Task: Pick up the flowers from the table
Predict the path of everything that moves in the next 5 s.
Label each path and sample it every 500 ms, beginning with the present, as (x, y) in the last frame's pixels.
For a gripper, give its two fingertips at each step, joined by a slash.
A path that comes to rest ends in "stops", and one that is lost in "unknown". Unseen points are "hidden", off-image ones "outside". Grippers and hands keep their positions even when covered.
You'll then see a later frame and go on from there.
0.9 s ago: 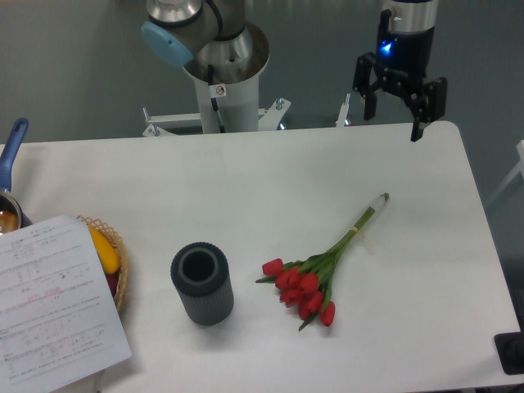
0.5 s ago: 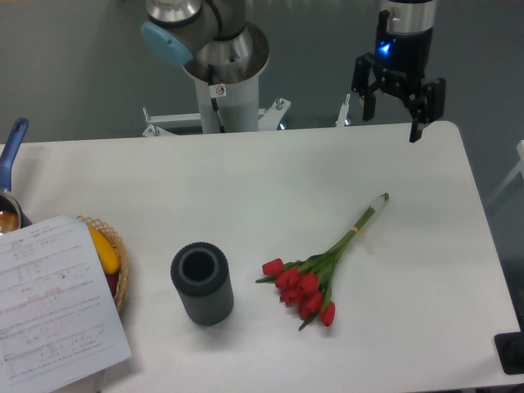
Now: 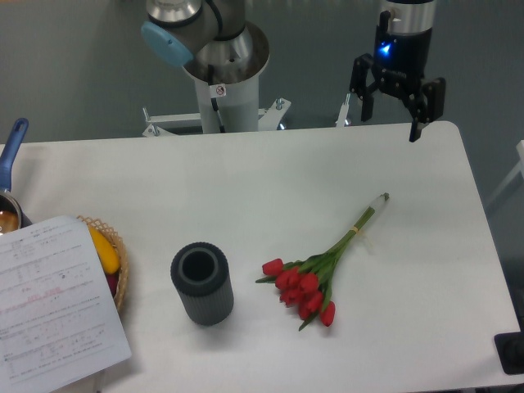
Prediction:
gripper: (413, 139)/(368, 120) (407, 143)/(361, 125) (403, 165)/(359, 144) (375, 210)/(334, 186) (366, 244)/(327, 219) (357, 261)/(321, 235) (349, 263)/(315, 237) (345, 267)/(312, 241) (339, 266)/(316, 248) (336, 265)/(321, 254) (353, 268)/(337, 258)

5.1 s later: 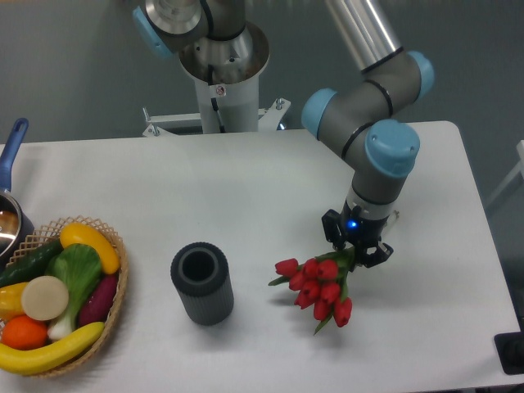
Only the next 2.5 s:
red tulip bouquet: (328, 276) (323, 266) (321, 250) (336, 215) (356, 191) (357, 185)
gripper: (355, 268)/(339, 257) (350, 261)/(331, 251) (338, 255)/(322, 247) (340, 234)/(321, 225) (355, 219)/(335, 210) (355, 217)/(335, 208)

